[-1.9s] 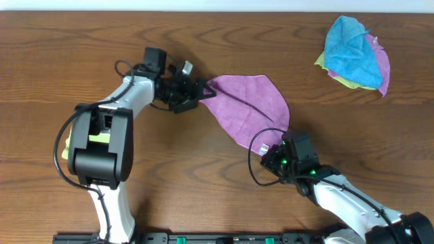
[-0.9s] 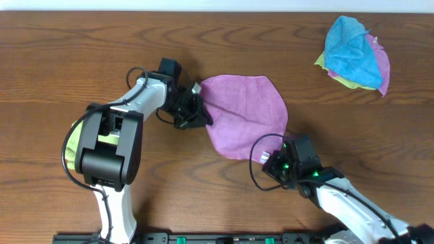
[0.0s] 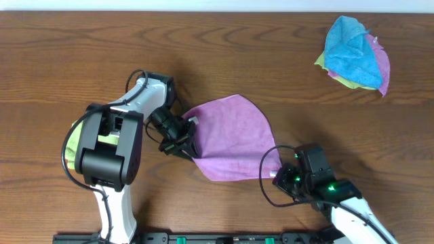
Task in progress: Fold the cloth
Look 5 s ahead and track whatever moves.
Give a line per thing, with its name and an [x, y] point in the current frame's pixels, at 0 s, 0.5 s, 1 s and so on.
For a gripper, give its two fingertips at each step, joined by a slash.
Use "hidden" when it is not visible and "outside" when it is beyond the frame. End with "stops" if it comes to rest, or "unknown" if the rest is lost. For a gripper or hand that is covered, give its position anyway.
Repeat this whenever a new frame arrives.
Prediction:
robot's left gripper: [197, 162]/[199, 161] [179, 175]/[194, 171] [185, 158]/[199, 154] [191, 148]/[198, 146] [189, 141]/[189, 141] [186, 137]/[187, 137] [185, 135]/[186, 135] [186, 133]/[187, 133] [191, 115]/[191, 115] [190, 104]/[190, 103] [188, 108]/[189, 107]
robot's right gripper: [276, 179]/[276, 179] [277, 179]/[277, 179] [282, 174]/[298, 181] [282, 151]/[282, 151] [265, 131]/[265, 131] [255, 111]/[255, 111] [253, 114]/[253, 114] [252, 115]/[252, 115] [256, 111]/[256, 111] [260, 102]/[260, 102] [255, 112]/[255, 112]

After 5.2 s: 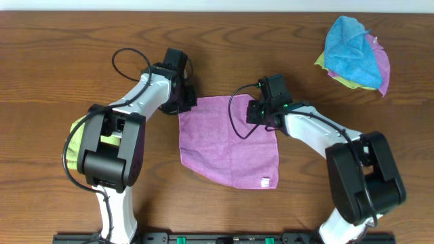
purple cloth with white tag: [229, 140] [229, 135] [234, 130] stops
robot's left gripper: [188, 108]/[189, 107] [189, 97]/[190, 97] [190, 91]/[191, 91] [187, 84]/[191, 83] [174, 104]/[180, 101] [173, 119]/[182, 114] [175, 157]/[187, 147] [181, 162]/[194, 150] [178, 165]/[194, 151] [178, 158]/[194, 144] [183, 155]/[199, 141]
robot's right gripper: [253, 113]/[253, 113] [252, 105]/[252, 105] [265, 98]/[265, 98] [262, 91]/[275, 92] [282, 119]/[306, 128] [289, 156]/[310, 168] [285, 159]/[304, 170] [273, 173]/[289, 184] [275, 163]/[292, 174] [273, 154]/[288, 165] [272, 153]/[283, 162]

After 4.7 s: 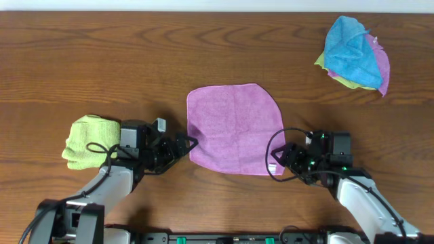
purple cloth with white tag: [235, 129] [235, 129] [235, 130] [235, 131] [235, 132] [235, 134] [235, 139] [241, 153] [243, 158] [242, 153] [242, 146]
robot's left gripper: [181, 155]/[197, 142] [183, 155]/[199, 140] [188, 158]/[204, 144] [191, 158]/[206, 147] [192, 157]/[208, 147] [202, 157]/[204, 156] [207, 163]/[208, 162] [208, 177]/[208, 177] [209, 181]/[209, 180] [210, 176]/[210, 175] [208, 157]/[208, 157]
robot's right gripper: [273, 153]/[287, 164] [271, 154]/[280, 162] [276, 162]/[276, 162] [276, 162]/[276, 162] [276, 162]/[276, 162] [276, 162]/[276, 162] [273, 169]/[273, 169] [282, 188]/[282, 188] [284, 192]/[284, 192] [288, 173]/[288, 173] [288, 157]/[288, 157]

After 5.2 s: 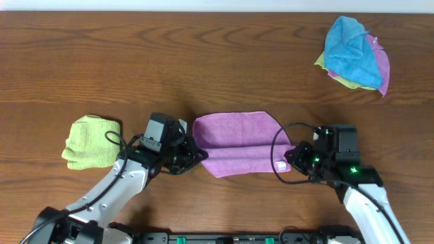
purple cloth with white tag: [241, 144] [241, 136] [240, 130] [239, 126] [239, 127] [240, 127] [243, 126] stops
robot's left gripper: [206, 155]/[206, 155] [204, 136]/[204, 136] [208, 117]/[209, 116] [201, 117]/[202, 117] [199, 119]/[200, 119] [199, 119]/[199, 119] [190, 117]/[197, 114] [177, 124]/[202, 113] [170, 124]/[196, 115] [171, 127]/[198, 121] [177, 128]/[204, 125]
robot's right gripper: [287, 154]/[287, 154] [286, 142]/[286, 142] [288, 127]/[288, 127] [279, 120]/[279, 120] [278, 122]/[278, 122] [278, 123]/[278, 123] [285, 121]/[289, 123] [282, 121]/[303, 132] [289, 135]/[309, 154] [290, 138]/[302, 155] [287, 133]/[298, 147]

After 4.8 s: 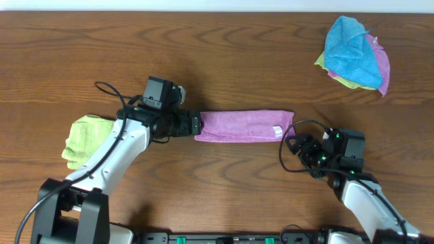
purple cloth with white tag: [243, 126] [243, 126] [243, 126] [244, 126] [243, 126] [242, 127] [240, 128] [238, 129] [239, 127] [236, 122] [231, 123]
robot's left gripper: [176, 128]/[203, 124] [178, 124]/[205, 122] [180, 117]/[207, 115] [188, 117]/[196, 116] [198, 113]/[198, 113] [207, 118]/[207, 118] [212, 128]/[212, 128] [211, 128]/[211, 128] [210, 128]/[211, 128] stops
robot's right gripper: [287, 138]/[299, 153] [285, 127]/[295, 140] [283, 125]/[289, 134] [287, 132]/[287, 132] [286, 133]/[286, 133] [285, 133]/[285, 133] [285, 133]/[285, 133] [274, 137]/[274, 137] [278, 123]/[278, 123] [263, 108]/[263, 108] [257, 110]/[257, 110]

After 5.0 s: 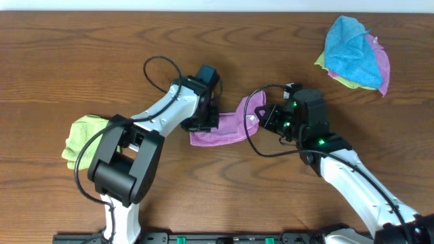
purple cloth with white tag: [231, 123] [224, 124] [218, 125] [211, 127] [205, 128] [203, 129] stops
robot's left gripper: [207, 128]/[207, 128] [200, 103]/[201, 103] [182, 100]/[182, 100] [169, 97]/[170, 97] [162, 98]/[162, 98] [161, 97]/[162, 97] [161, 98]/[162, 97] [160, 99]/[160, 99] [153, 94]/[154, 93] [157, 94]/[158, 94] [163, 97]/[164, 96]
robot's right gripper: [257, 110]/[257, 110] [250, 111]/[250, 111] [231, 111]/[231, 111] [209, 117]/[209, 117] [198, 126]/[198, 126] [197, 129]/[197, 129] [181, 133]/[192, 132] [174, 131]/[196, 130] [203, 123]/[224, 124] [273, 142]/[273, 142] [291, 166]/[291, 166]

